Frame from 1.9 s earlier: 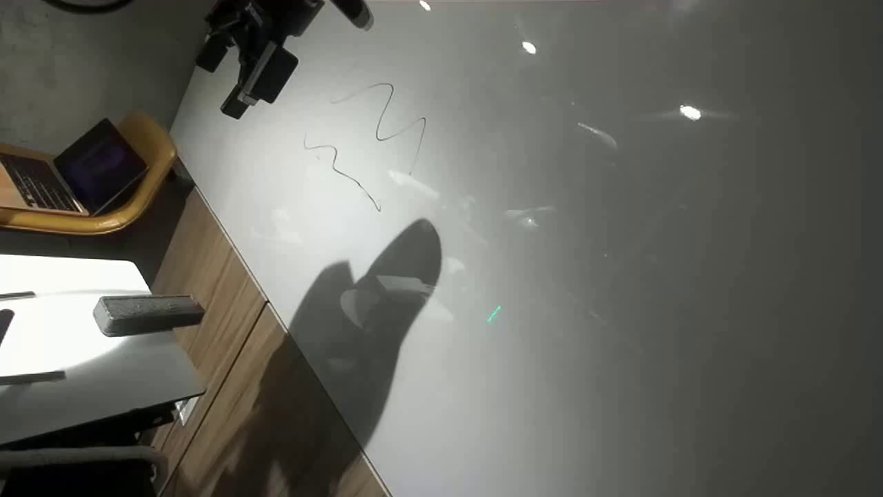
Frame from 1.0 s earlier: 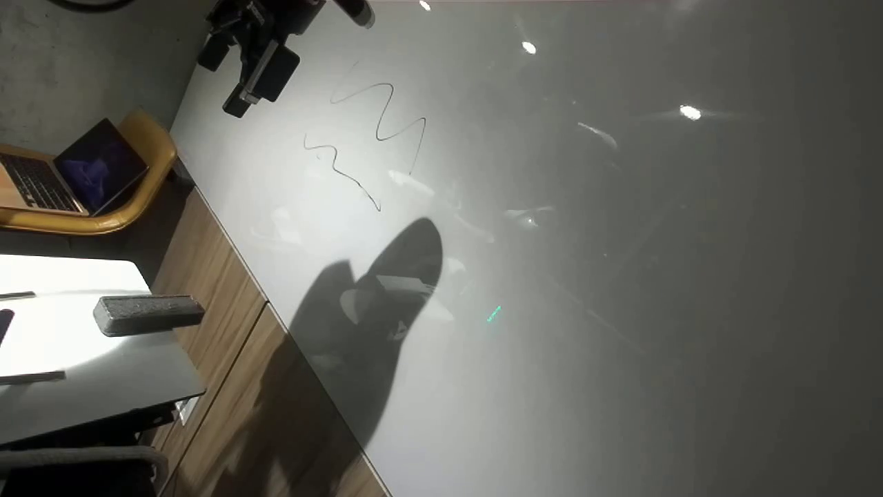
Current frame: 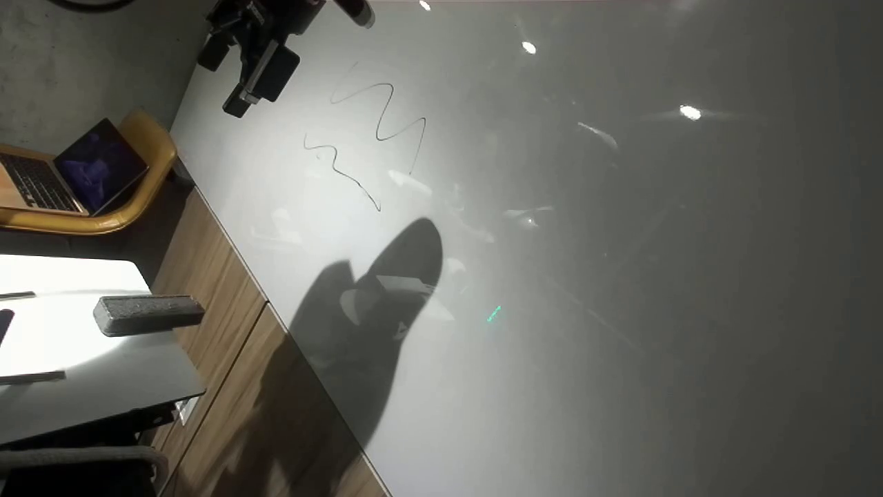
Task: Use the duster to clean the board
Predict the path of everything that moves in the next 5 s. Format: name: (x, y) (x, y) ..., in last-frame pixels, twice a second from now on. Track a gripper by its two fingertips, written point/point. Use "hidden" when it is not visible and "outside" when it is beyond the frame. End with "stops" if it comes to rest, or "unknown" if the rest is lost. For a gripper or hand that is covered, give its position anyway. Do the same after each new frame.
gripper: (231, 113)/(206, 70) (222, 127)/(190, 84) (245, 182)/(217, 147) (191, 227)/(165, 194) (198, 265)/(165, 234) (194, 277)/(164, 245) (162, 298)/(135, 263) (153, 312)/(127, 275) (157, 312)/(129, 277) (156, 318)/(127, 282) (157, 323)/(128, 288)

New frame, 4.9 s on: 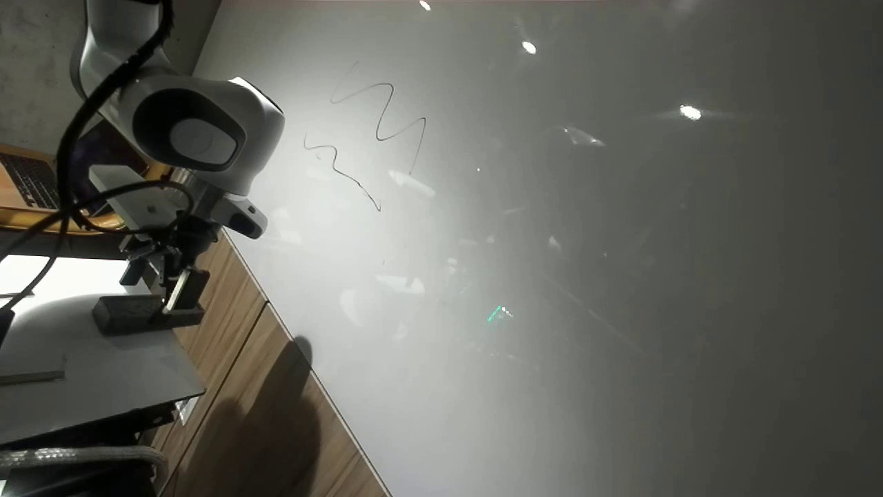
dark grey duster: (148, 315) (148, 315) (156, 302) (210, 215) (276, 119) (337, 74) (332, 72) (335, 74) (355, 85) (400, 114) (448, 151)
gripper: (156, 323)/(127, 287) (151, 321)/(133, 298) (152, 317)/(135, 297) (216, 223)/(195, 211) (281, 111)/(258, 107) (346, 73)/(325, 76) (342, 69)/(322, 71) (344, 77)/(325, 78) (357, 83)/(338, 83) (402, 112)/(383, 113) (461, 163)/(439, 161)

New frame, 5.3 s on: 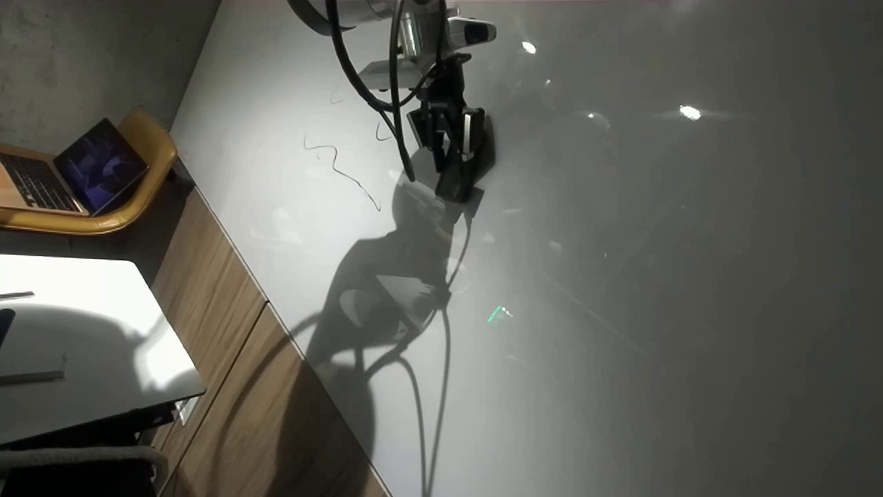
dark grey duster: (461, 167) (404, 172) (381, 156) (363, 121) (342, 105) (323, 98) (312, 92) (331, 100) (378, 119) (428, 159) (417, 162)
gripper: (465, 174)/(444, 171) (405, 182)/(385, 178) (384, 165)/(366, 161) (369, 122)/(350, 119) (350, 114)/(331, 111) (326, 102)/(307, 100) (318, 97)/(300, 96) (337, 105)/(318, 105) (390, 120)/(370, 123) (439, 166)/(418, 167) (429, 175)/(409, 174)

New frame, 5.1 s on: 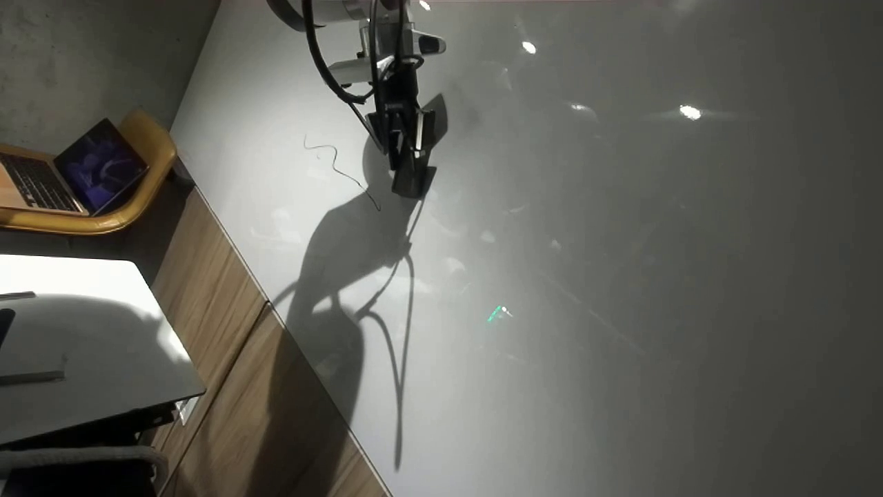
dark grey duster: (413, 162) (381, 159) (370, 177) (387, 195) (391, 200) (364, 184) (331, 162) (308, 145) (295, 135) (305, 120) (331, 110)
gripper: (418, 171)/(398, 170) (382, 164)/(363, 162) (370, 190)/(352, 187) (391, 207)/(373, 203) (400, 215)/(381, 211) (367, 198)/(349, 196) (337, 169)/(319, 168) (315, 155)/(298, 154) (300, 143)/(283, 142) (312, 128)/(293, 128) (342, 113)/(323, 114)

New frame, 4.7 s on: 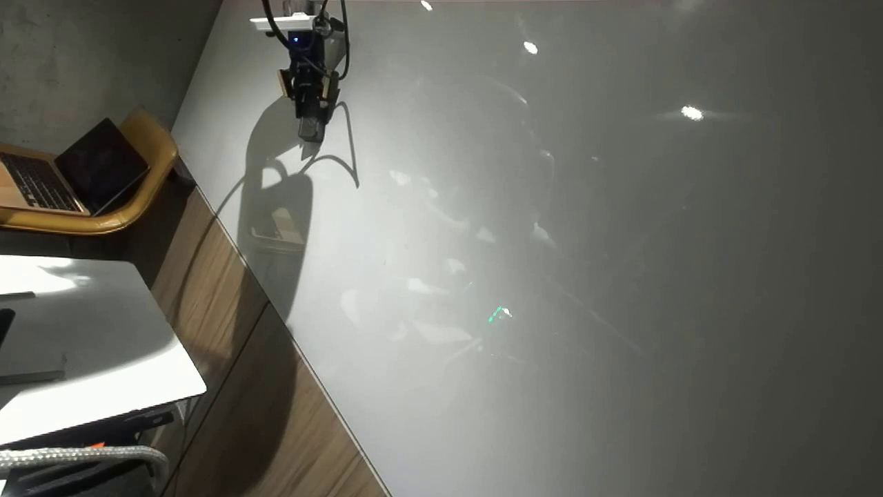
dark grey duster: (310, 115) (319, 130) (273, 179) (212, 208) (160, 234) (132, 267) (135, 280) (144, 289) (145, 298) (143, 305) (143, 308)
gripper: (322, 119)/(303, 119) (337, 129)/(318, 127) (274, 197)/(255, 189) (217, 207)/(196, 196) (165, 240)/(145, 223) (132, 275)/(115, 254) (131, 293)/(114, 271) (147, 300)/(131, 278) (148, 305)/(132, 284) (145, 311)/(130, 290) (146, 315)/(130, 294)

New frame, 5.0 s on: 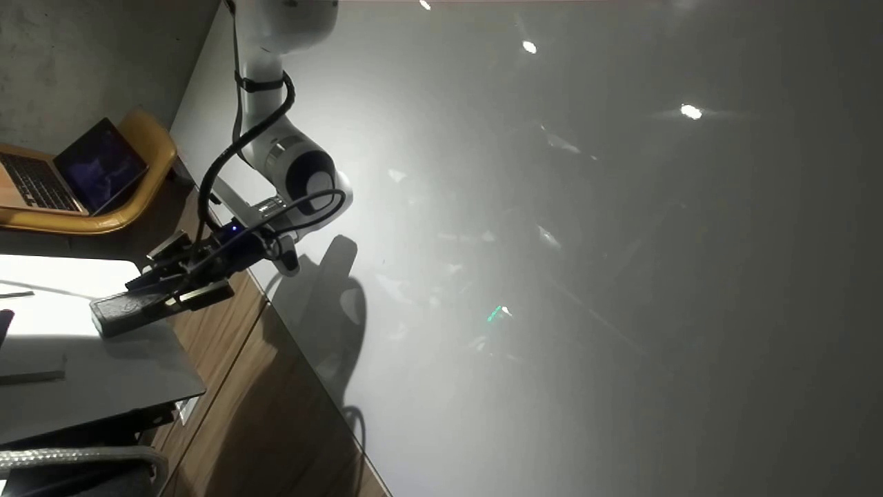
gripper: (146, 315)/(130, 294) (144, 326)/(122, 294) (148, 329)/(120, 290) (190, 240)/(153, 210) (231, 160)/(190, 135) (254, 113)/(211, 92) stops

